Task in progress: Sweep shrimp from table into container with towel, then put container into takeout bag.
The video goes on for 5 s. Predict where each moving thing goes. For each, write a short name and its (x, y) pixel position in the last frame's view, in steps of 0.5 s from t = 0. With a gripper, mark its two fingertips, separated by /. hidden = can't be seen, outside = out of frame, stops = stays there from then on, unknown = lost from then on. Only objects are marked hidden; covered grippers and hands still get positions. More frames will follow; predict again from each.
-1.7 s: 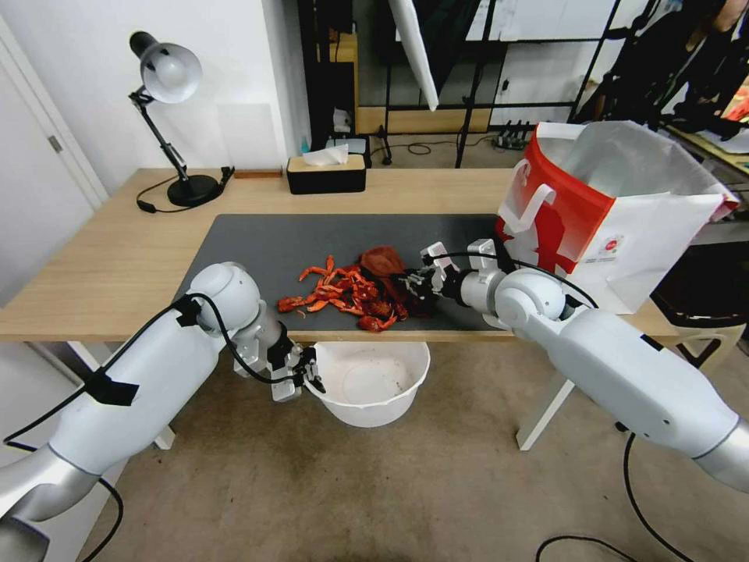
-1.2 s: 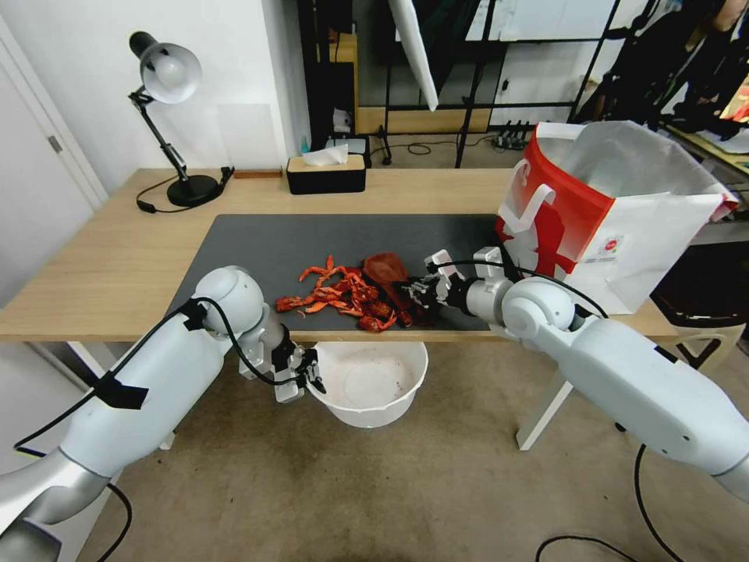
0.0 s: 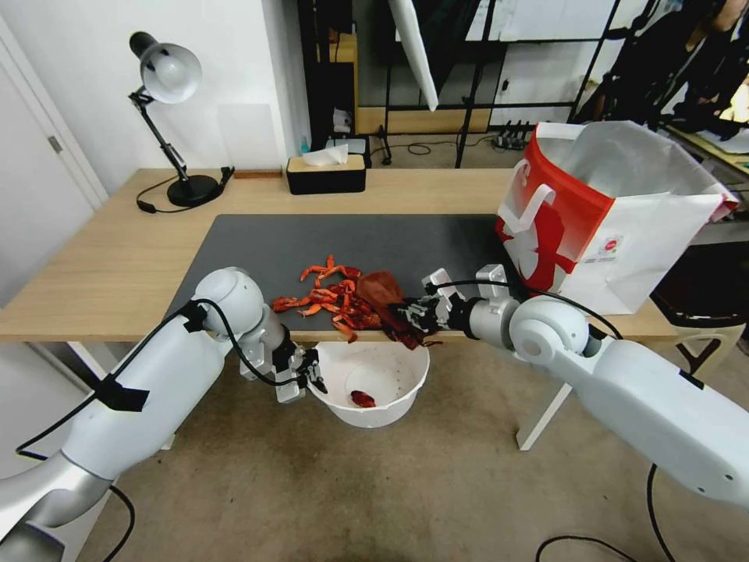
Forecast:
red-brown towel: (391, 304) (389, 313) (391, 322) (391, 319) (386, 298) (379, 273) (371, 233) (355, 207) (348, 212) (350, 230) (351, 247)
white plastic container: (366, 375) (366, 376) (365, 379) (363, 383) (362, 385) (360, 386) (352, 386) (340, 383) (331, 380) (326, 378) (323, 377)
pile of red shrimp: (335, 301) (331, 306) (327, 309) (326, 310) (326, 310) (326, 310) (323, 310) (320, 310) stops
robot's left gripper: (323, 390)/(323, 390) (323, 392)/(322, 392) (323, 395)/(322, 395) (322, 398)/(321, 398) (319, 401)/(319, 401) (319, 404)/(319, 404) (311, 404)/(311, 404) (299, 405)/(299, 405) (291, 401)/(291, 402) (286, 402)/(286, 402) (285, 402)/(285, 402)
robot's right gripper: (397, 302)/(394, 304) (395, 311)/(392, 313) (401, 323)/(397, 325) (403, 319)/(400, 322) (401, 303)/(398, 306) (392, 283)/(389, 285) (389, 227)/(386, 228) (362, 196)/(359, 197) (361, 207)/(357, 208) (358, 228)/(355, 230) (356, 239)/(353, 241)

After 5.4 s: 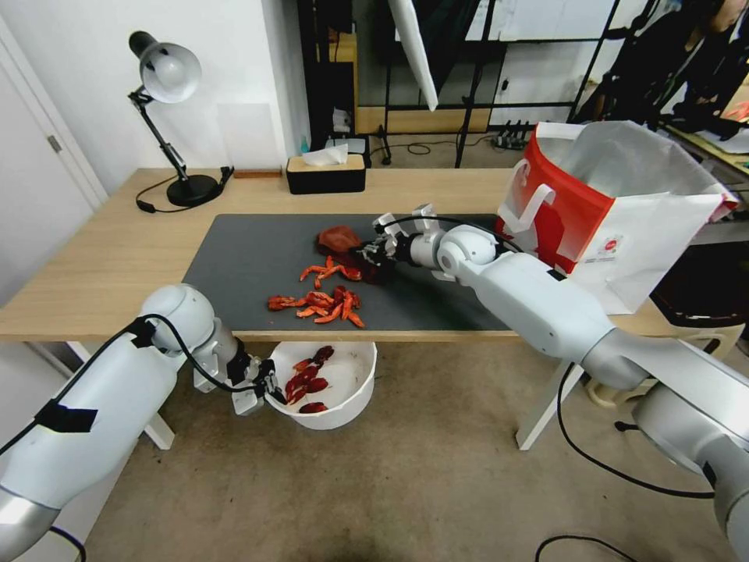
red-brown towel: (352, 249) (346, 259) (346, 269) (349, 282) (352, 287) (355, 293) (358, 299) (360, 311) (364, 318) (363, 312) (355, 266)
white plastic container: (321, 377) (330, 381) (334, 377) (334, 376) (335, 375) (336, 375) (337, 375) (334, 375) stops
pile of red shrimp: (315, 310) (318, 314) (320, 318) (321, 323) (323, 329) (325, 335) (326, 339) (321, 348) (320, 353) stops
robot's left gripper: (282, 401)/(282, 401) (291, 403)/(290, 403) stops
robot's right gripper: (356, 246)/(354, 248) (351, 254)/(349, 256) (351, 265)/(349, 267) (356, 276)/(353, 279) (358, 283)/(356, 286) (364, 289)/(361, 292) (369, 297)/(366, 300) (369, 313)/(366, 316) (375, 321)/(372, 324) (377, 310)/(374, 313) (371, 268)/(368, 270)

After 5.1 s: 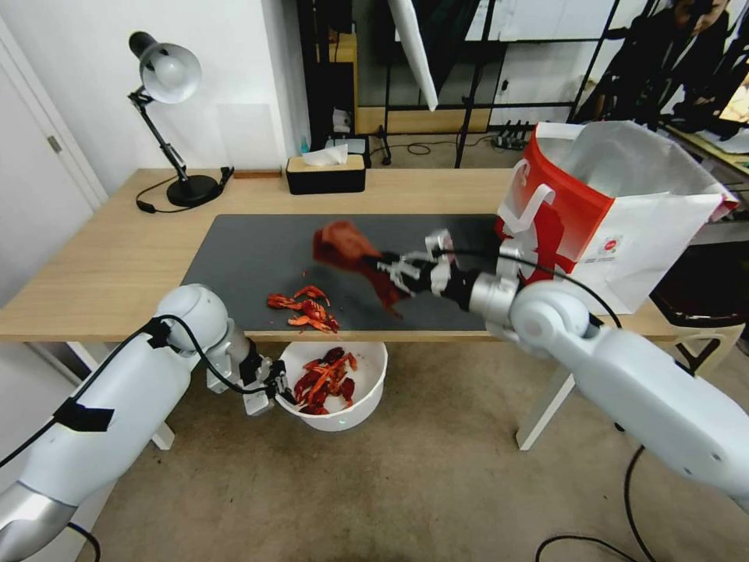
red-brown towel: (353, 255) (325, 213) (317, 220) (316, 249) (315, 261) (314, 267) (310, 277) (304, 289) (298, 299) (293, 310) (290, 321)
white plastic container: (331, 379) (322, 379) (320, 378) (315, 382) (304, 374) (297, 367) (297, 365) (302, 364) (306, 364) stops
pile of red shrimp: (317, 355) (311, 355) (310, 355) (308, 357) (302, 351) (297, 347) (298, 348) (299, 351) (302, 357) (305, 363) (308, 368)
robot's left gripper: (292, 402)/(292, 402) (284, 404)/(284, 404) (283, 404)/(282, 405) (279, 409)/(279, 409) (277, 410)/(276, 410) (267, 399)/(267, 399) (260, 393)/(260, 393) (267, 391)/(266, 391) stops
robot's right gripper: (372, 253)/(369, 255) (340, 210)/(337, 211) (327, 215)/(324, 217) (325, 240)/(322, 241) (326, 247)/(323, 249) (323, 261)/(321, 263) (317, 278)/(315, 281) (313, 293)/(311, 296) (306, 302)/(304, 304) (304, 311)/(301, 314) (302, 317)/(300, 320)

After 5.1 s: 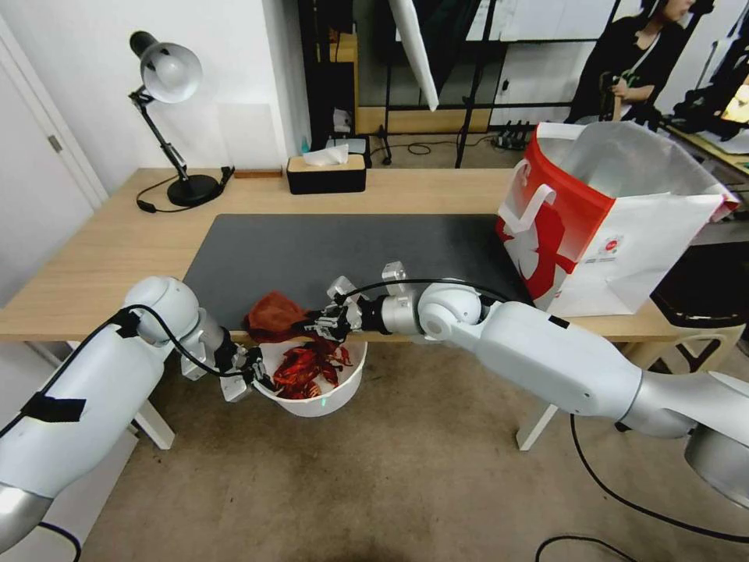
red-brown towel: (289, 323) (288, 323) (320, 278) (383, 247) (446, 248) (470, 255) (470, 264) (470, 272) (472, 281) (473, 290) (475, 294)
white plastic container: (309, 364) (310, 365) (312, 370) (321, 380) (330, 388) (332, 391) (331, 393) (330, 395) (330, 397) (330, 399) (338, 408)
pile of red shrimp: (309, 369) (310, 369) (312, 374) (321, 383) (329, 390) (331, 393) (330, 395) (329, 397) (329, 400) (329, 403) (338, 414)
robot's left gripper: (272, 388)/(271, 388) (274, 391)/(274, 391) (274, 395)/(274, 395) (286, 406)/(286, 407) (292, 411)/(292, 411) (296, 417)/(296, 417) (297, 418)/(296, 418) (293, 418)/(293, 419) (292, 423)/(292, 423) (291, 428)/(291, 428) (294, 431)/(294, 431)
robot's right gripper: (300, 319)/(297, 323) (296, 311)/(294, 314) (310, 282)/(307, 285) (404, 242)/(400, 244) (460, 252)/(456, 253) (508, 257)/(504, 257) (506, 269)/(502, 269) (492, 274)/(479, 275) (503, 256)/(468, 261) (527, 259)/(483, 264) (556, 278)/(502, 289)

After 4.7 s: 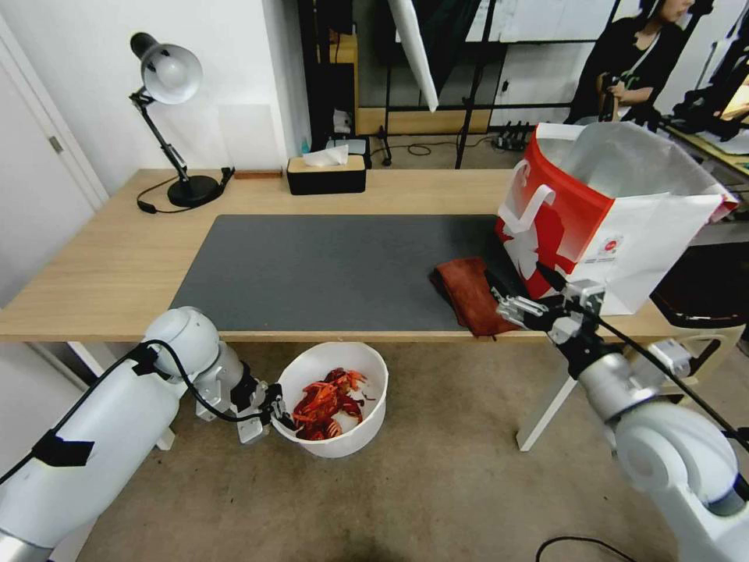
white plastic container: (330, 399) (344, 414) (358, 429) (359, 406) (350, 358) (361, 302) (376, 246) (406, 213) (439, 187) (473, 159) (509, 127)
pile of red shrimp: (329, 404) (343, 420) (358, 436) (359, 414) (350, 366) (360, 311) (374, 256) (402, 225) (434, 201) (463, 174) (493, 143)
robot's left gripper: (291, 427)/(291, 427) (300, 438)/(300, 438) (314, 458)/(314, 458) (311, 435)/(310, 435) (304, 390)/(303, 390) (304, 310)/(304, 311) (333, 283)/(333, 283) (360, 237)/(360, 237) (394, 230)/(393, 230) (422, 210)/(422, 210) (453, 177)/(453, 177)
robot's right gripper: (537, 264)/(488, 272) (560, 289)/(505, 299) (559, 292)/(506, 301) (562, 299)/(509, 308) (561, 305)/(507, 313) (556, 307)/(503, 315) stops

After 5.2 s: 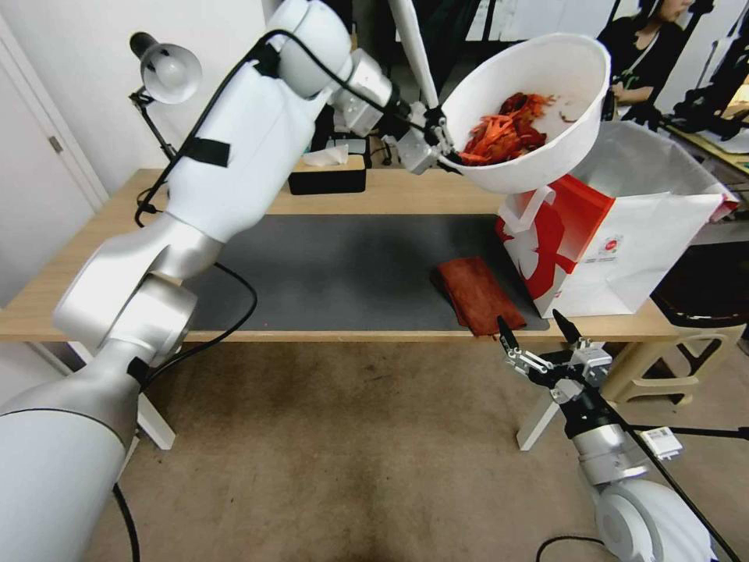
white plastic container: (523, 114) (616, 80) (596, 80) (604, 64) (603, 75) (608, 84) (614, 90) (612, 101) (610, 104) (610, 116) (611, 170)
pile of red shrimp: (506, 131) (579, 104) (564, 104) (575, 90) (577, 101) (584, 110) (592, 117) (592, 128) (590, 130) (590, 129) hidden
robot's left gripper: (467, 168)/(467, 168) (527, 147)/(527, 147) (521, 143)/(521, 144) (533, 130)/(533, 130) (536, 145)/(535, 145) (546, 150)/(546, 150) (557, 156)/(557, 156) (554, 169)/(553, 169) (549, 169)/(549, 169) (558, 163)/(551, 170) (593, 126)/(562, 164)

